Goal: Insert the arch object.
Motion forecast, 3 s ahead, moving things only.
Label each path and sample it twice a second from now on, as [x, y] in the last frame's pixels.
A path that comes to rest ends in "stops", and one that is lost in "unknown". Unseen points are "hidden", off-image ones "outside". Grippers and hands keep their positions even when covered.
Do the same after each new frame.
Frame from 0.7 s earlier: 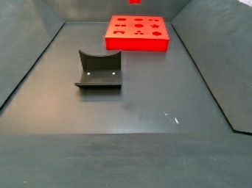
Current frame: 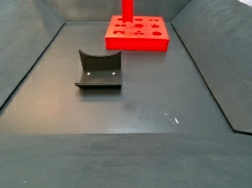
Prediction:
red arch peg: [128, 11] [120, 16] stops

